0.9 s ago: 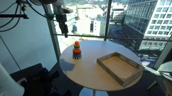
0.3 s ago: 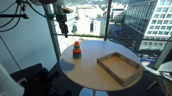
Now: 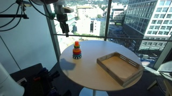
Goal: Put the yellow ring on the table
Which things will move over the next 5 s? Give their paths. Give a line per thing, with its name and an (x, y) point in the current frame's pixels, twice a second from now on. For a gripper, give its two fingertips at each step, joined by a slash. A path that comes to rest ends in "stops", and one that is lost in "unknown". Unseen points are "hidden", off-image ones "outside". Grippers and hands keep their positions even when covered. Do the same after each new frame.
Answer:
yellow ring: (77, 46) (77, 46) (77, 46) (77, 46) (77, 46) (77, 46) (77, 46) (77, 46) (77, 46) (77, 44) (77, 41)
gripper: (67, 37)/(64, 34) (71, 37)/(68, 34) (74, 40)/(70, 38) (76, 43)/(73, 41) (77, 45)/(73, 42) (78, 45)/(74, 42) (78, 46)/(74, 43) (78, 47)/(75, 44) (78, 47)/(75, 45) (78, 47)/(75, 45) (78, 44)/(76, 42)

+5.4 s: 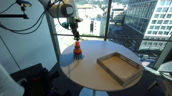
yellow ring: (77, 39) (78, 43) (80, 48) (82, 52) (83, 57) (85, 61) (87, 63) (87, 64) stops
gripper: (78, 41)/(76, 39) (80, 42)/(78, 39) (80, 49)/(80, 46) (80, 56)/(79, 53) (82, 62)/(81, 58) (85, 65)/(85, 61) (86, 67)/(86, 63) (87, 66)/(87, 61) (86, 63)/(85, 58) (84, 54)/(83, 50) (80, 46)/(78, 43)

